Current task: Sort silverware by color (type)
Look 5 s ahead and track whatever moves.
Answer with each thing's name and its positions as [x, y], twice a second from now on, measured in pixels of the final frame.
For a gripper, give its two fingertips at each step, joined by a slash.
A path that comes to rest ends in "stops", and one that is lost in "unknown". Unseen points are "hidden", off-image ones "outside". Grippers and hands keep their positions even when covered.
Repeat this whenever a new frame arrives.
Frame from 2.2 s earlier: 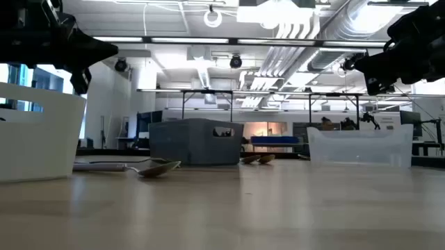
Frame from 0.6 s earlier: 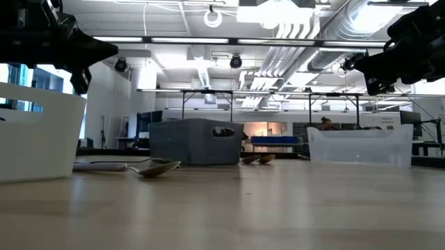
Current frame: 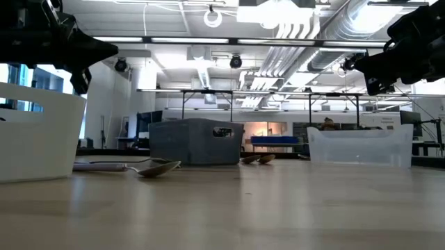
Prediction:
robot's right gripper: [353, 70]/[353, 70] [353, 70]/[352, 70] [353, 70]/[353, 70] [353, 70]/[352, 70] [352, 13]/[352, 13] [358, 4]/[358, 4] outside outside [277, 24]/[277, 24] [255, 107]/[260, 110] [251, 143]/[260, 148]

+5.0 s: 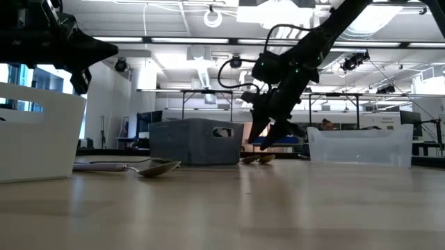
gold spoon: [264, 160] [264, 160] [264, 160] [265, 159] [267, 159] [271, 158] [279, 157] [280, 142] [281, 116] [300, 79] [292, 48]
clear plastic bin: [360, 147] [360, 147] [360, 147] [360, 147] [360, 147] [363, 147] [369, 147] stops
robot's right gripper: [251, 143]/[260, 148] [246, 128]/[255, 132] [247, 149]/[257, 152] [253, 158]/[262, 160] [265, 161]/[265, 161] [264, 161]/[264, 161] [281, 158]/[281, 158] [277, 151]/[277, 151] [277, 110]/[277, 110] [299, 76]/[299, 76] [283, 34]/[283, 34]

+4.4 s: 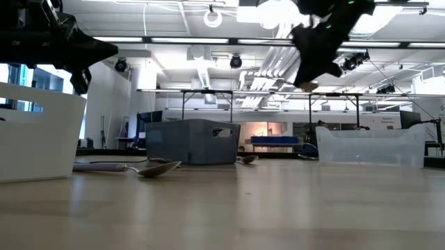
gold spoon: [302, 85] [294, 54] [286, 23] [283, 23] [258, 17] [226, 10] [225, 8] [225, 6] [219, 6] [214, 7] [209, 8]
robot's left gripper: [119, 52]/[119, 51] [119, 52]/[119, 52] [119, 52]/[119, 52] [121, 46]/[121, 46] [144, 23]/[144, 23] outside outside outside outside outside outside
robot's right gripper: [299, 84]/[299, 84] [284, 40]/[284, 40] [283, 28]/[283, 28] [283, 28]/[283, 28] [252, 26]/[252, 26] [220, 5]/[220, 5] [220, 3]/[220, 3] [221, 5]/[221, 5] [221, 7]/[221, 7] [223, 9]/[223, 17] outside/[270, 15]

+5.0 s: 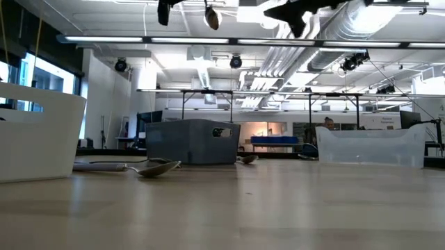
gold spoon: [209, 8] [180, 4] [155, 1] [152, 3] [154, 4] [154, 4] [154, 4] [103, 24] [51, 43] [29, 72] [16, 102]
robot's left gripper: outside outside outside outside outside outside outside [125, 6]/[125, 5] [32, 61]/[31, 60] outside outside
robot's right gripper: outside/[270, 15] outside outside outside outside outside outside outside outside outside outside

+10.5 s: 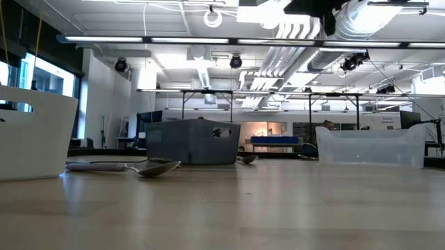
robot's right gripper: [284, 20]/[284, 20] [289, 83]/[289, 83] [312, 129]/[312, 129] [322, 151]/[322, 151] [328, 154]/[330, 154] [329, 154]/[336, 155] [332, 160]/[340, 160] [336, 160]/[337, 160] [337, 160]/[338, 160] [337, 152]/[337, 152] [340, 150]/[340, 150]

